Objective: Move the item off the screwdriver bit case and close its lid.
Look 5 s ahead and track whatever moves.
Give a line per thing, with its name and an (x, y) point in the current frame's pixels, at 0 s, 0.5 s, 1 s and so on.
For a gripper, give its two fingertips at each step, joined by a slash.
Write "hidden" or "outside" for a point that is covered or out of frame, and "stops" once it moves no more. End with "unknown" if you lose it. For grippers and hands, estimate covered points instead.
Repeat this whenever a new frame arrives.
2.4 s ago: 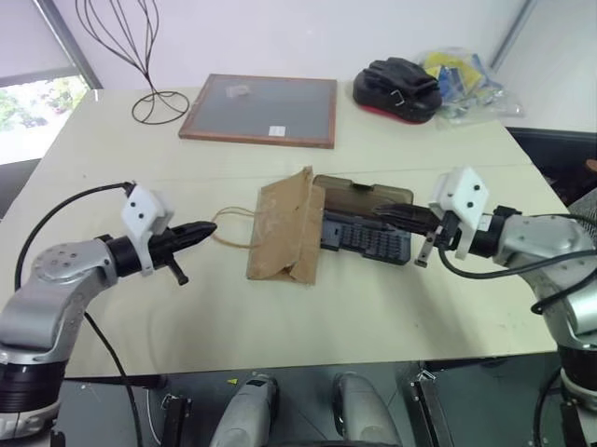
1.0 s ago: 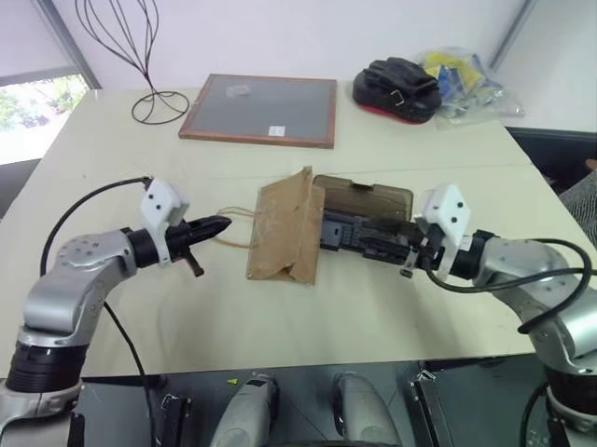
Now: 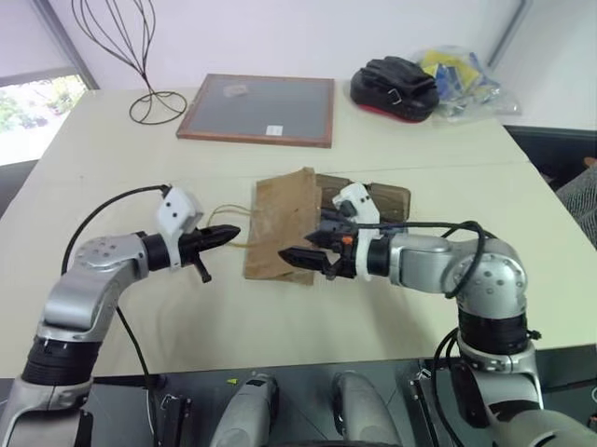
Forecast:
brown paper bag: (282, 227) (281, 226) (280, 226) (279, 226) (279, 225) (279, 223) (279, 223) (280, 224) (363, 177) (472, 182) (532, 201)
left gripper: (240, 231)/(239, 228) (242, 232)/(241, 229) (242, 230)/(241, 227) (239, 230)/(238, 227) (238, 228)/(238, 226) (242, 225)/(241, 223) (243, 226)/(242, 223) (244, 226)/(243, 223) (247, 227)/(246, 224) (256, 224)/(255, 221) (260, 223)/(259, 220)
right gripper: (278, 252)/(304, 237) (284, 230)/(313, 218) (285, 237)/(313, 225) (283, 251)/(307, 237) (282, 258)/(303, 244) (286, 251)/(302, 242) (292, 249)/(302, 243) (297, 246)/(301, 243) (397, 151)/(401, 148) (508, 151)/(512, 149) (558, 178)/(565, 163)

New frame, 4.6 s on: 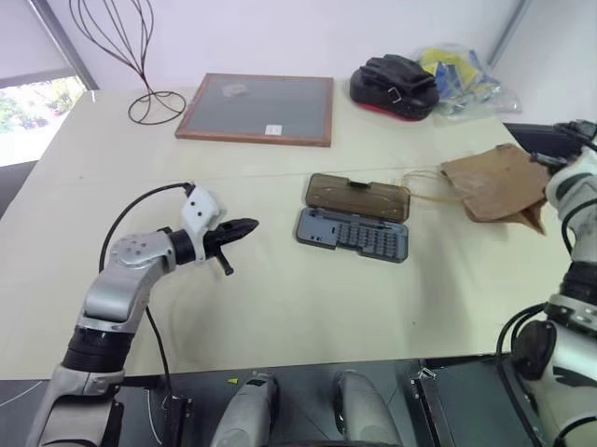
brown paper bag: (494, 186) (541, 204) (545, 212) (539, 217) stops
screwdriver bit case with tinted lid: (355, 219) (355, 219) (355, 219) (355, 219) (355, 219) (355, 219) (354, 221) (348, 229) (339, 243) (327, 255) (326, 254)
right gripper: (530, 156)/(534, 155) (565, 184)/(572, 165) (541, 182)/(548, 158) (497, 163)/(506, 143) (402, 186)/(416, 187) (380, 203)/(389, 210) (392, 207)/(398, 215) (386, 213)/(390, 219) (373, 221)/(376, 226) (352, 223)/(354, 226) (357, 224)/(361, 229)

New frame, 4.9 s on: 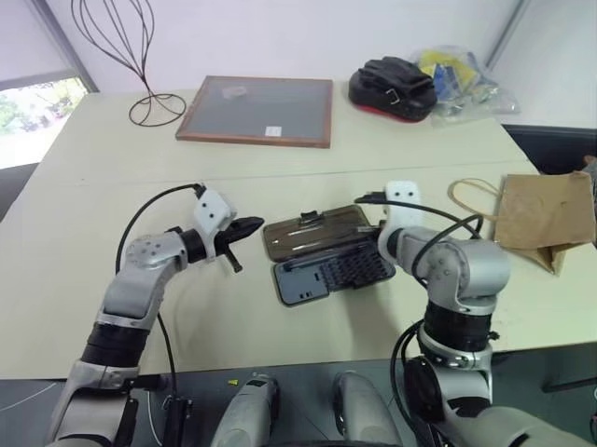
screwdriver bit case with tinted lid: (326, 254) (326, 254) (326, 254) (326, 257) (326, 259) (321, 262) (317, 266) stops
left gripper: (264, 222)/(263, 219) (265, 219)/(264, 216) (263, 219)/(262, 216) (263, 219)/(262, 216) (264, 219)/(263, 216) (265, 218)/(264, 215) (266, 217)/(265, 214) (269, 218)/(268, 215) (282, 248)/(281, 245) (283, 281)/(282, 278) (285, 289)/(284, 286)
right gripper: (356, 229)/(360, 233) (358, 204)/(363, 215) (354, 216)/(357, 223) (350, 225)/(353, 228) (350, 226)/(353, 230) (347, 229)/(350, 232) (343, 232)/(347, 236) (346, 217)/(357, 221) (342, 189)/(364, 183) (331, 217)/(343, 188) (320, 228)/(332, 197)

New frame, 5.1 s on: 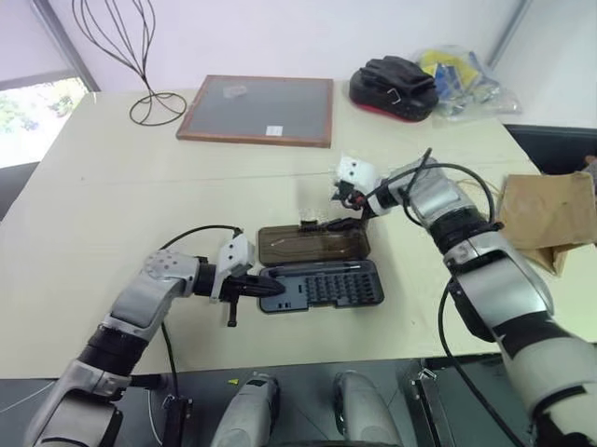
screwdriver bit case with tinted lid: (316, 266) (315, 266) (309, 264) (305, 257) (305, 257) (305, 257) (305, 257) (305, 257) (302, 253) (303, 253) (298, 252)
left gripper: (285, 290)/(285, 287) (285, 289)/(285, 286) (286, 289)/(285, 286) (285, 265)/(285, 263) (288, 247)/(287, 244) (276, 255)/(275, 253) (272, 266)/(271, 264) (275, 268)/(274, 265) (278, 268)/(277, 265) (281, 262)/(280, 259) (263, 177)/(260, 176)
right gripper: (318, 228)/(331, 198) (326, 226)/(332, 210) (326, 223)/(329, 219) (327, 213)/(330, 211) (317, 209)/(318, 204) (326, 205)/(330, 199) (331, 209)/(337, 198) (328, 217)/(333, 209) (328, 222)/(331, 217) (330, 218)/(333, 215) (323, 209)/(326, 206)

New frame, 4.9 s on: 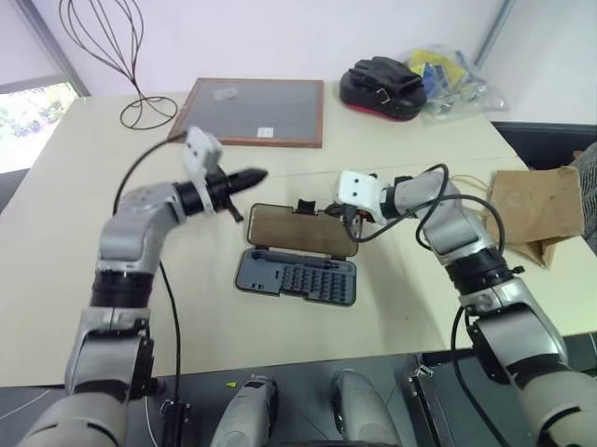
screwdriver bit case with tinted lid: (299, 254) (294, 245) (292, 245) (295, 248) (299, 253) (301, 270) stops
left gripper: (268, 174)/(267, 171) (243, 190)/(233, 195) (257, 219)/(250, 223) (258, 217)/(254, 220) (258, 220)/(254, 223) (257, 232)/(252, 234) (258, 218)/(253, 220) (296, 230)/(292, 231) (307, 236)/(304, 236) (310, 240)/(307, 241) (308, 243)/(306, 244)
right gripper: (325, 211)/(327, 209) (315, 199)/(318, 197) (313, 198)/(316, 197) (326, 228)/(333, 188) (366, 211)/(385, 175) (376, 237)/(398, 208) (347, 252)/(365, 228) (292, 294)/(308, 285) (288, 291)/(296, 287) (297, 295)/(300, 290) (290, 293)/(294, 288)

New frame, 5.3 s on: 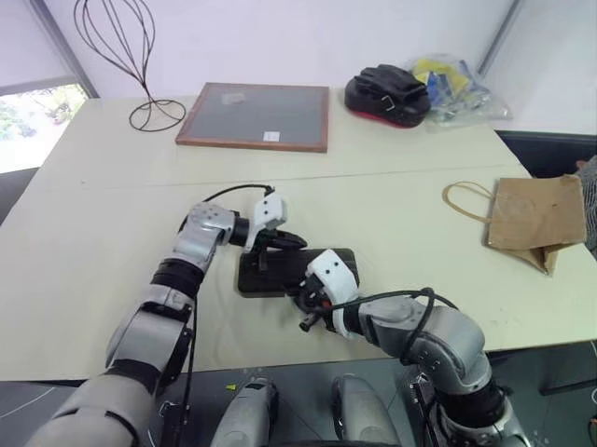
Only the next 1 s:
left gripper: (307, 244)/(305, 245) (301, 242)/(299, 243) (263, 238)/(261, 238)
right gripper: (286, 291)/(290, 288) (298, 293)/(302, 289) (341, 267)/(344, 263)

